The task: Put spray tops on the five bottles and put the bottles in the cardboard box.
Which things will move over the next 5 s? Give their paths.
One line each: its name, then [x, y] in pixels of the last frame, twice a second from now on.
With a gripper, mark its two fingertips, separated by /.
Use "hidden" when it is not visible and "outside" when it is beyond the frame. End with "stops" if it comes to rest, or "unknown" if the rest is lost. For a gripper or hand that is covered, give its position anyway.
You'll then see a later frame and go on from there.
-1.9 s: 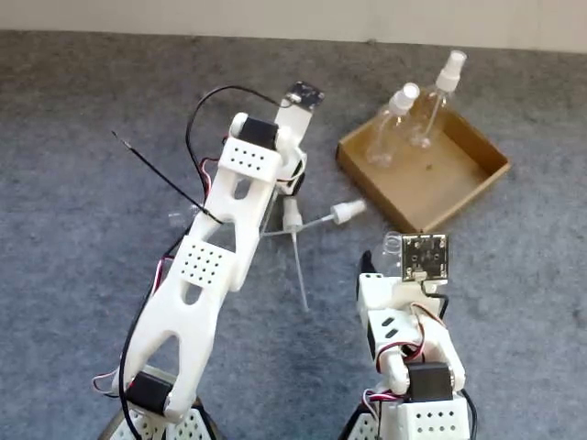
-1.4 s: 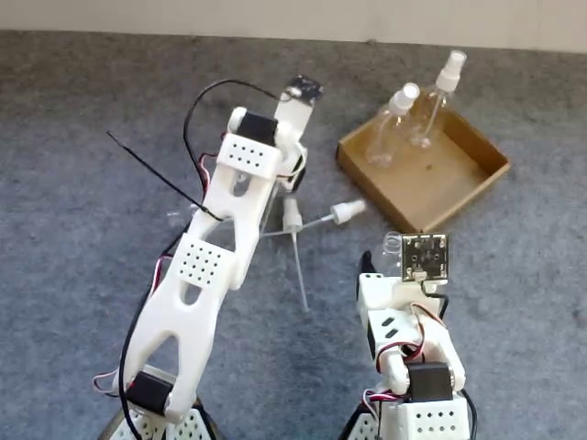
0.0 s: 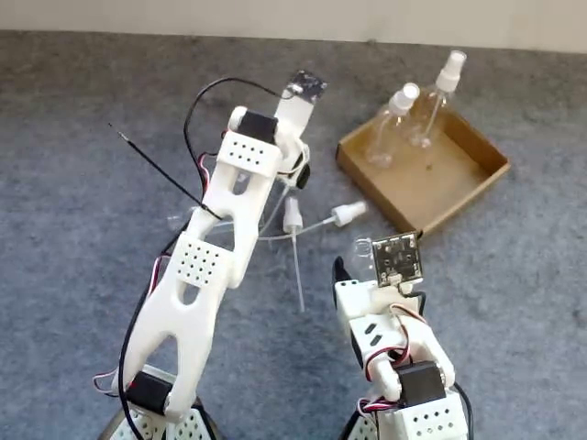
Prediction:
clear plastic bottle: [363, 262] [363, 262] [363, 262] [363, 262] [353, 264] [337, 256] [322, 248] [310, 244] [322, 250] [332, 249] [324, 251]
white spray top with tube: [287, 187] [287, 187] [287, 187] hidden hidden hidden hidden [310, 135] [347, 142] [338, 146] [333, 144]
left gripper: [276, 173]/[302, 184] [279, 171]/[305, 181] [283, 177]/[305, 187] [287, 178]/[305, 185] [278, 169]/[295, 176] [279, 145]/[303, 158] [280, 122]/[311, 139] [294, 105]/[332, 128] [329, 116]/[371, 138] [319, 121]/[364, 139] [316, 116]/[362, 132]
right gripper: [339, 258]/[382, 247] [339, 258]/[382, 247] [339, 258]/[382, 247] [339, 258]/[382, 247] [330, 260]/[371, 247] [312, 250]/[352, 232] [293, 239]/[333, 218] [279, 233]/[319, 210] [289, 240]/[332, 217] [302, 238]/[344, 217] [293, 241]/[335, 222]

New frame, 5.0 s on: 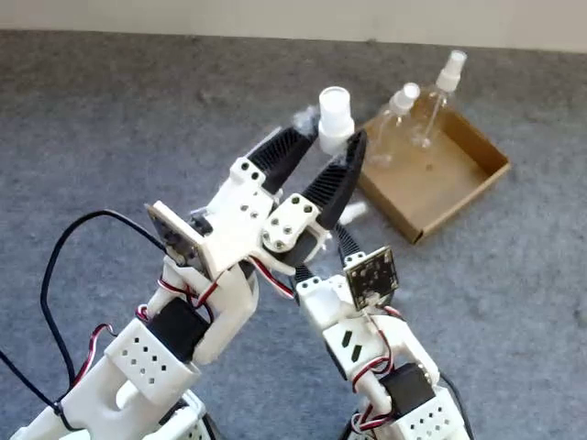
clear plastic bottle: [324, 251] [324, 252] [333, 251] [334, 250] [336, 247] [336, 247] [336, 247] [336, 247] [341, 245] [349, 242] [401, 227]
white spray top with tube: [333, 144] [335, 165] [336, 191] [335, 195] [337, 209] [333, 224] [333, 225] [334, 226] [340, 225] [350, 222] [410, 212]
left gripper: [316, 116]/[362, 132] [320, 140]/[361, 154] [320, 174]/[356, 185] [318, 180]/[355, 191] [317, 195]/[355, 206] [314, 198]/[358, 216] [301, 200]/[345, 220] [263, 195]/[306, 210] [212, 202]/[251, 207] [205, 225]/[229, 228] [204, 221]/[225, 221]
right gripper: [293, 241]/[335, 222] [295, 242]/[337, 224] [304, 237]/[347, 220] [305, 236]/[349, 219] [304, 230]/[349, 216] [305, 228]/[349, 215] [305, 228]/[349, 215] [305, 228]/[349, 215] [311, 226]/[357, 214] [323, 223]/[368, 213] [382, 203]/[430, 206]

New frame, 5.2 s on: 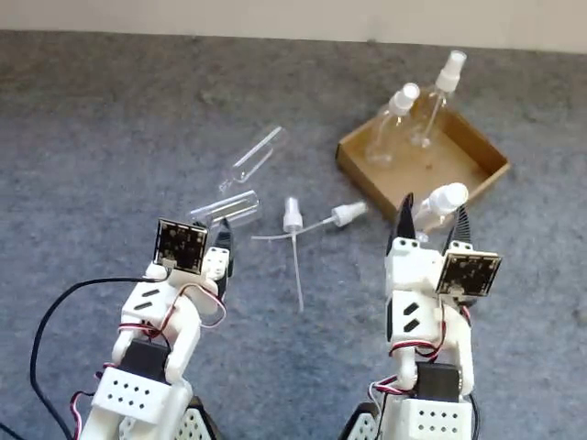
clear plastic bottle: [427, 220] [441, 207] [463, 165] [471, 139] [473, 120] [470, 125] [477, 122] [479, 131] [471, 154] hidden hidden
white spray top with tube: [439, 206] [452, 185] [473, 145] [482, 118] [485, 99] [481, 105] [487, 101] [492, 107] [487, 126] stops
right gripper: [411, 193]/[461, 203] [421, 175]/[473, 184] [446, 140]/[489, 154] [456, 118]/[496, 132] [461, 101]/[498, 116] [457, 110]/[494, 124] [463, 108]/[500, 123] [466, 110]/[510, 126] [466, 110]/[524, 130] [470, 104]/[529, 125] [484, 92]/[545, 116]

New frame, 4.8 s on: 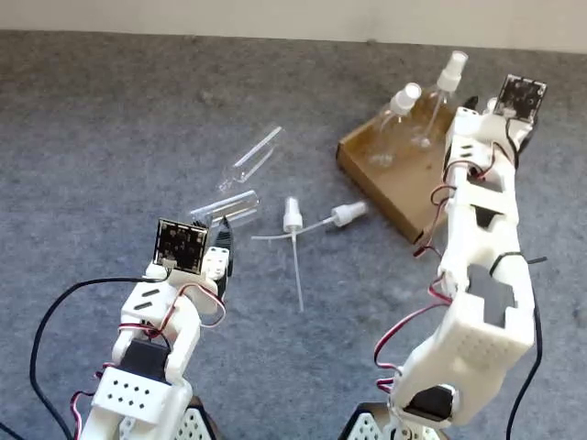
clear plastic bottle: [217, 214] [217, 214] [217, 214] hidden hidden hidden hidden hidden hidden [257, 128] [312, 146]
left gripper: [204, 219]/[226, 218] [203, 219]/[225, 218] [172, 210]/[197, 206] [139, 228]/[161, 226] [105, 246]/[125, 245] [71, 264]/[89, 265] [71, 264]/[89, 265] [71, 263]/[90, 265] [75, 261]/[93, 263] [75, 261]/[94, 263] [82, 259]/[100, 261]
right gripper: [476, 96]/[536, 119] [495, 85]/[559, 112] [422, 124]/[486, 133] [349, 150]/[401, 148] [275, 176]/[316, 163] [202, 202]/[231, 179] [205, 219]/[225, 187] [207, 225]/[223, 189] [211, 187]/[240, 162] [235, 153]/[269, 132] [294, 153]/[336, 131]

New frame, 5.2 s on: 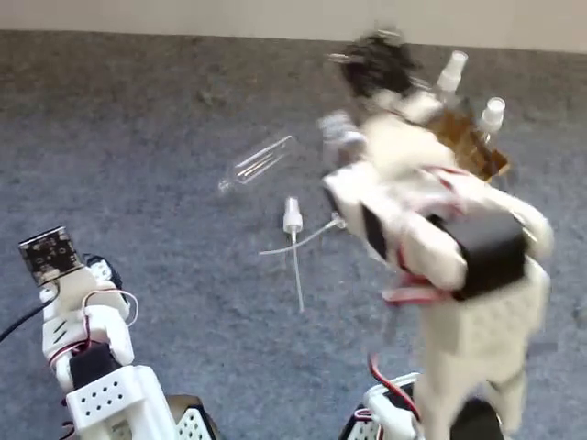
clear plastic bottle: [349, 158] [410, 203] [415, 234] [390, 244] [356, 254] [354, 256] [353, 257] [352, 258] [349, 253] [343, 245] [337, 236]
white spray top with tube: [294, 236] [294, 236] [294, 236] [294, 236] [294, 236] [294, 236] [293, 236] [287, 238] [288, 214] [298, 173] [307, 133]
white spray top with tube: [330, 224] [330, 224] [330, 224] [330, 224] [330, 224] [330, 224] [330, 224] [330, 224] [334, 227] [339, 232] [345, 237]
left gripper: [87, 258]/[104, 259] [106, 269]/[127, 271] [150, 278]/[171, 283] [173, 262]/[194, 269] [212, 244]/[235, 251] [239, 233]/[264, 241] [267, 222]/[292, 231] [277, 217]/[299, 226] [281, 188]/[304, 196] [287, 140]/[316, 148] [293, 93]/[328, 101]
right gripper: [330, 165]/[376, 143] [385, 214]/[435, 202] [389, 232]/[440, 228] [368, 241]/[413, 237] [334, 250]/[378, 242] [332, 253]/[376, 244] [331, 256]/[374, 245] [330, 258]/[373, 246] [326, 252]/[369, 240] [318, 243]/[361, 229] [310, 235]/[354, 219]

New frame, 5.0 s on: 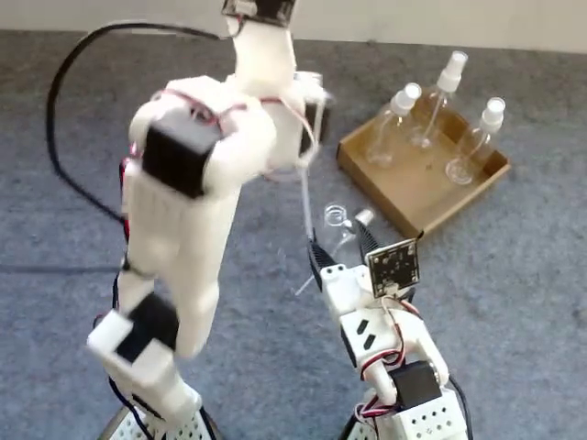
white spray top with tube: [307, 133] [315, 140] [305, 159] [320, 127] [311, 119] [305, 122] [313, 132] [316, 120] [312, 138] [332, 192] [331, 217]
left gripper: [293, 93]/[328, 101] [295, 97]/[345, 117] [288, 120]/[332, 143] [300, 95]/[345, 115] [286, 89]/[333, 101] [279, 94]/[324, 102] [292, 106]/[334, 115] [290, 92]/[336, 99] [287, 112]/[332, 122] [313, 169]/[350, 187] [314, 195]/[350, 207]

